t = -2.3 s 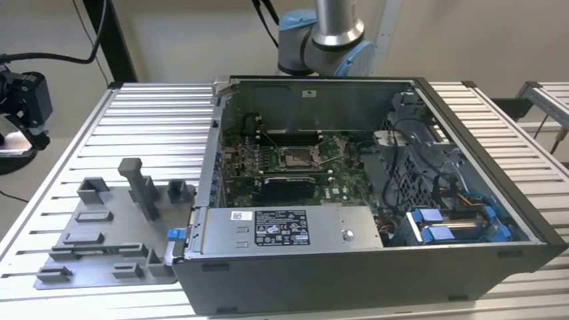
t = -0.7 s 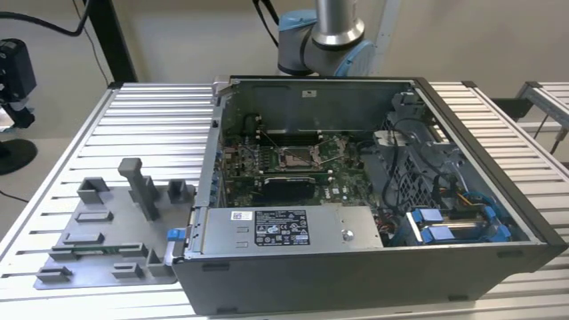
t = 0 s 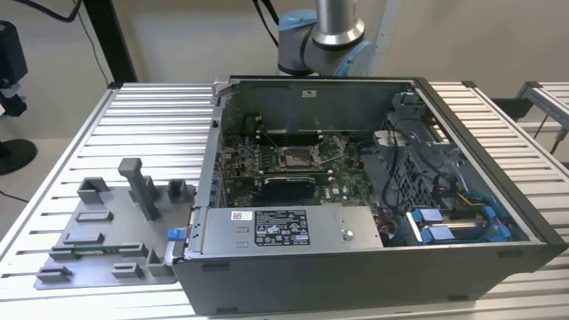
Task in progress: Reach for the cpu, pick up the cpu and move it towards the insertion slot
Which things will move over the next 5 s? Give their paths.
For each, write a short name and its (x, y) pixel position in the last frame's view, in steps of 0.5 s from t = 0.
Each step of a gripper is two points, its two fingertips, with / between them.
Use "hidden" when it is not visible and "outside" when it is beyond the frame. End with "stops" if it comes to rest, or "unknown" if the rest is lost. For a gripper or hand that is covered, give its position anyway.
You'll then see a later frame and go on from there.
silver square cpu: (0, 111) hidden hidden hidden (6, 100) (20, 100) (32, 100) (45, 100) (57, 100) (70, 99) (80, 99)
gripper: (0, 112)/(0, 112) outside outside (0, 102)/(0, 102) (19, 103)/(19, 103) (33, 103)/(33, 103) (46, 103)/(46, 103) (60, 103)/(60, 103) (72, 104)/(72, 104) (83, 104)/(83, 104) (94, 104)/(94, 104)

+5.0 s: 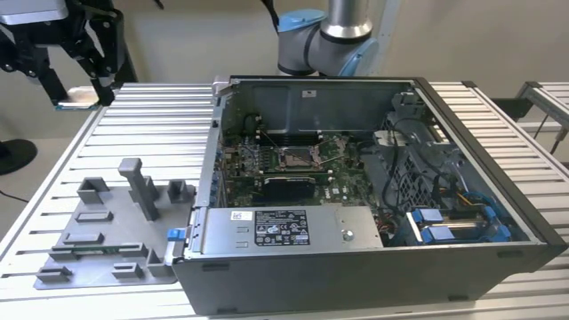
silver square cpu: (80, 99) (89, 99) (101, 99) (115, 98) (130, 98) (144, 98) (158, 98) (172, 97) (187, 96) (202, 96) (217, 95)
gripper: (94, 104)/(94, 104) (104, 104)/(104, 104) (115, 104)/(115, 104) (127, 104)/(127, 104) (141, 105)/(141, 105) (156, 105)/(156, 105) (172, 105)/(172, 105) (186, 105)/(186, 105) (200, 105)/(200, 105) (214, 106)/(214, 106) (227, 106)/(227, 106)

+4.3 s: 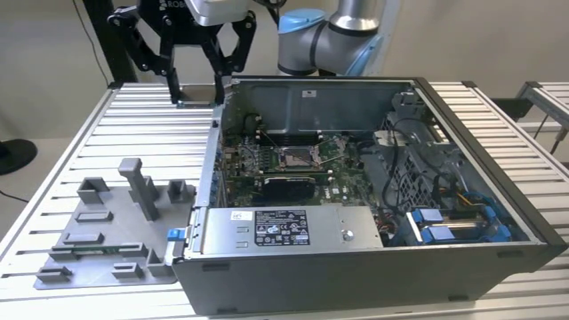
silver square cpu: (196, 96) (211, 95) (225, 95) (238, 95) (250, 94) (265, 94) (282, 93) (292, 93) (301, 93) (305, 92) (305, 91)
gripper: (208, 105)/(208, 105) (222, 106)/(222, 106) (235, 106)/(235, 106) (248, 106)/(248, 106) (261, 106)/(261, 106) (274, 106)/(274, 106) (287, 106)/(287, 106) (301, 106)/(301, 106) (308, 106)/(308, 106) stops

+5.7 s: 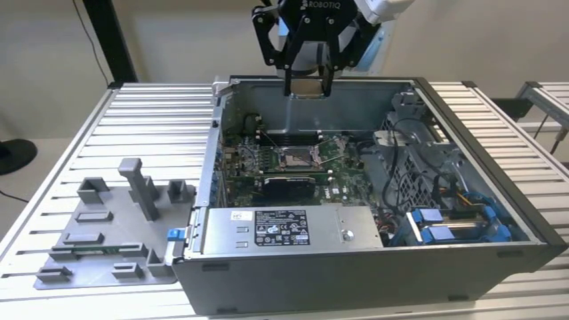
silver square cpu: (307, 88) (307, 85) (309, 84) (309, 81) (310, 78) (310, 76) (309, 72) (307, 68) (305, 66) (304, 63) (302, 61)
gripper: (312, 100)/(312, 100) (313, 97)/(313, 97) (314, 94)/(314, 94) (314, 91)/(314, 91) (315, 88)/(315, 88) (315, 85)/(315, 85) (313, 80)/(313, 80) (311, 75)/(311, 75) (309, 72)/(309, 72) (308, 68)/(308, 68) (307, 65)/(307, 65)

